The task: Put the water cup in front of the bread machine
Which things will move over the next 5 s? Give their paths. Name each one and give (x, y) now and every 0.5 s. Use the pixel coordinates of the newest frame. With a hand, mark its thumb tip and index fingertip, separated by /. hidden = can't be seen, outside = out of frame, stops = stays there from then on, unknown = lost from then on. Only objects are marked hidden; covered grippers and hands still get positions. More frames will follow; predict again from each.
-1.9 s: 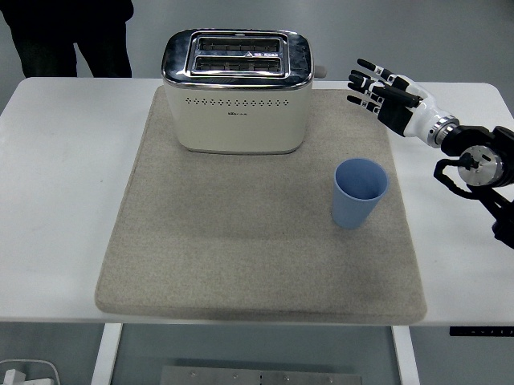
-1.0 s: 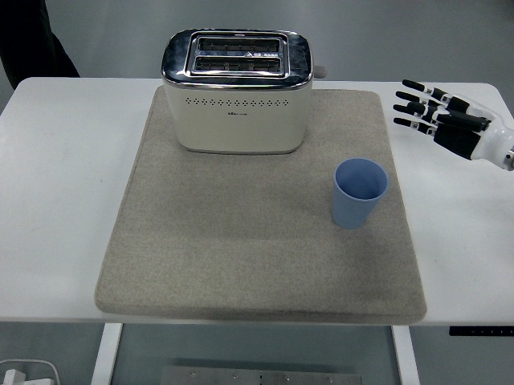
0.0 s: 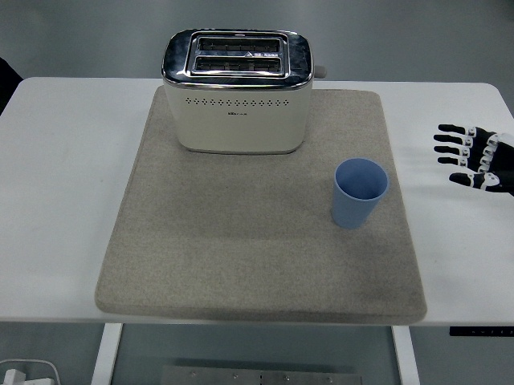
blue plastic cup: (359, 192) (359, 192) (359, 192) (359, 192) (356, 192) (354, 194) (350, 195) (347, 196) (345, 196) stops
right robot hand: (449, 177)/(438, 127) (424, 197)/(417, 140) (401, 204)/(395, 147) (378, 208)/(374, 151) (367, 212)/(361, 155) (358, 215)/(352, 158) (352, 217)/(346, 160) (345, 217)/(339, 161) (339, 217)/(333, 162) (335, 216)/(330, 161) (331, 215)/(325, 162)

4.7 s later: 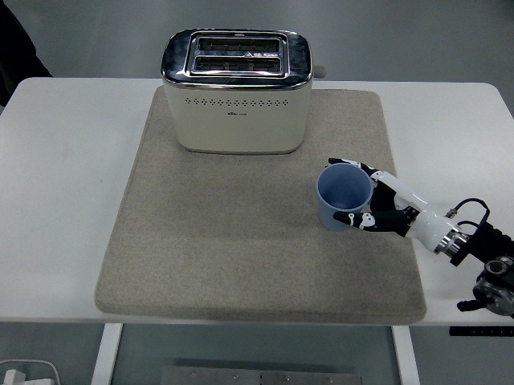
blue plastic cup: (343, 196) (341, 199) (319, 182) (272, 170) (225, 168) (211, 171) (218, 169) (221, 172) (224, 176) stops
right robot hand: (333, 215)/(328, 160) (329, 215)/(324, 163) (306, 197)/(301, 146) (259, 187)/(253, 133) (211, 187)/(204, 132) (196, 189)/(191, 137) (203, 186)/(199, 137) (207, 189)/(203, 140) (208, 191)/(208, 136) stops

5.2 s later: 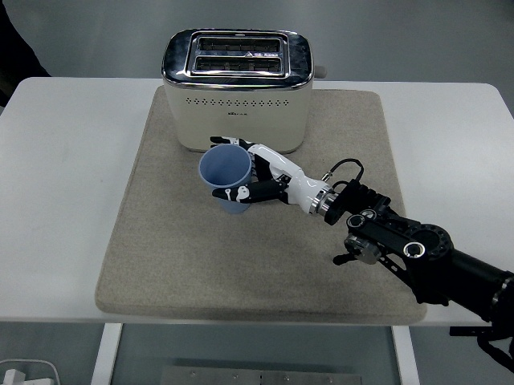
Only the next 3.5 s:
blue plastic cup: (227, 177) (234, 176) (239, 174) (244, 174) stops
right robot hand: (212, 192)/(210, 139) (223, 192)/(221, 140) (242, 189)/(240, 137) (257, 187)/(254, 138) (276, 183)/(274, 135) (306, 167)/(306, 120) (337, 141)/(340, 105) (353, 127)/(357, 104)

